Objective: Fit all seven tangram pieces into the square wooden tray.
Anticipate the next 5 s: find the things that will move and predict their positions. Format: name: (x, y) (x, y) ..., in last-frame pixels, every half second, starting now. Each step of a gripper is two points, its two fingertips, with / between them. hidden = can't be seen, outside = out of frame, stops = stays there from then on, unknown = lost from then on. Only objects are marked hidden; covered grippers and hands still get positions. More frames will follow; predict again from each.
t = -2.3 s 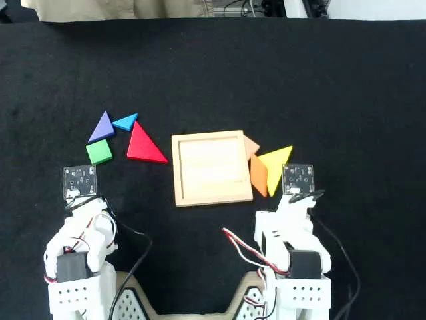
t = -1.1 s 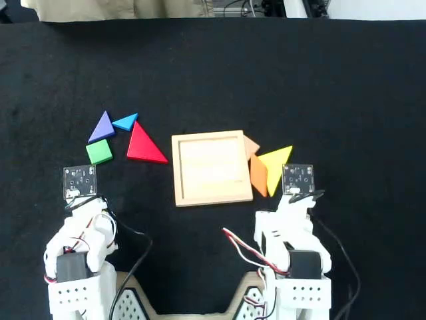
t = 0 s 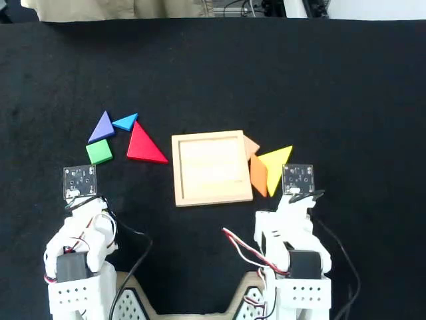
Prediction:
left gripper: (90, 202)/(94, 202) (90, 202)/(94, 202) (90, 202)/(94, 202) (89, 197)/(93, 197) (89, 192)/(93, 192) (88, 187)/(93, 187) (87, 178)/(92, 178) (86, 170)/(91, 168) (92, 158)/(97, 157) (97, 150)/(102, 150) (97, 151)/(102, 151)
right gripper: (288, 202)/(284, 202) (288, 202)/(284, 202) (288, 202)/(284, 202) (288, 201)/(284, 201) (289, 200)/(285, 200) (289, 199)/(285, 199) (285, 188)/(281, 188) (282, 177)/(276, 178) (283, 173)/(277, 174) (286, 163)/(281, 163) (285, 147)/(280, 148)

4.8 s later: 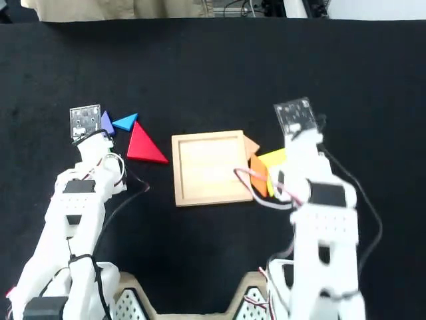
yellow large triangle: (274, 167) (274, 167) (274, 168) (274, 171) (280, 178) (280, 178) (280, 178) (280, 178) (280, 178) (282, 179) (289, 184)
right gripper: (289, 150)/(284, 151) (278, 142)/(273, 143) (272, 138)/(266, 139) (281, 149)/(275, 151) (290, 157)/(284, 158) (280, 149)/(274, 151) (269, 142)/(264, 144) (269, 147)/(264, 150) (272, 156)/(266, 159) (276, 164)/(271, 166) (288, 166)/(282, 168)

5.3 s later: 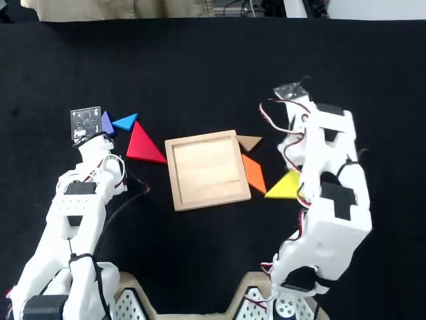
right gripper: (295, 167)/(290, 169) (294, 174)/(290, 178) (293, 182)/(291, 187) (293, 178)/(292, 185) (293, 176)/(292, 191) (294, 175)/(293, 195) (294, 173)/(294, 197) (294, 172)/(295, 199) (293, 171)/(294, 198) (290, 171)/(292, 196) (286, 170)/(288, 194)

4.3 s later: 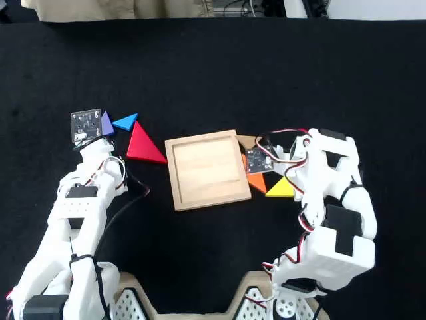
yellow large triangle: (293, 187) (289, 186) (286, 184) (270, 182) (219, 181) (208, 182) (207, 181) (209, 180) (210, 183) (210, 188) (210, 189)
right gripper: (292, 171)/(294, 197) (288, 170)/(290, 195) (284, 169)/(285, 193) (267, 167)/(270, 190) (216, 166)/(223, 188) (206, 167)/(213, 189) (205, 166)/(212, 188) (209, 162)/(214, 182) (211, 154)/(211, 169) (208, 144)/(204, 154) (240, 147)/(235, 152)

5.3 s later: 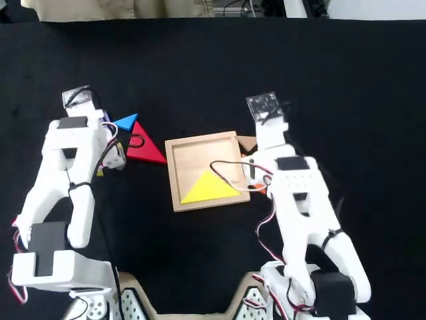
left gripper: (101, 147)/(106, 145) (107, 146)/(111, 143) (125, 145)/(129, 142) (126, 147)/(132, 142) (124, 148)/(148, 131) (124, 147)/(148, 130) (124, 146)/(147, 129) (124, 146)/(147, 129) (124, 147)/(147, 130) (126, 145)/(147, 131) (129, 144)/(146, 134)
right gripper: (264, 150)/(259, 153) (265, 152)/(259, 154) (265, 153)/(260, 155) (264, 153)/(258, 155) (264, 155)/(259, 157) (263, 155)/(258, 157) (263, 156)/(257, 158) stops

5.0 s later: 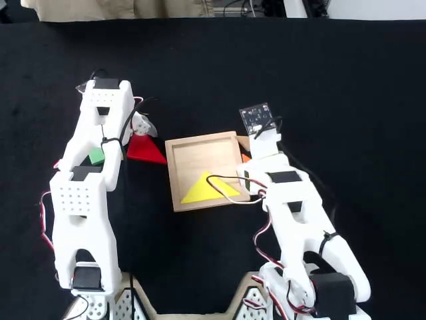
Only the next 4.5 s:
red large triangle: (144, 146) (144, 146) (144, 147) (145, 147) (146, 148) (156, 154) (165, 160) (175, 165) (184, 176) (194, 186)
left gripper: (129, 144)/(146, 134) (130, 144)/(146, 135) (131, 144)/(147, 135) (132, 144)/(148, 135) (133, 143)/(149, 135) (147, 146)/(158, 147) (160, 149)/(168, 159) (174, 152)/(177, 171) (185, 162)/(185, 179) (197, 171)/(192, 188)
right gripper: (260, 157)/(254, 159) (260, 157)/(254, 159) (260, 158)/(254, 160) (260, 158)/(254, 160) (260, 158)/(254, 160) (275, 158)/(269, 159) (290, 157)/(284, 158) (305, 157)/(300, 157) (309, 156)/(304, 155) (314, 155)/(309, 154)

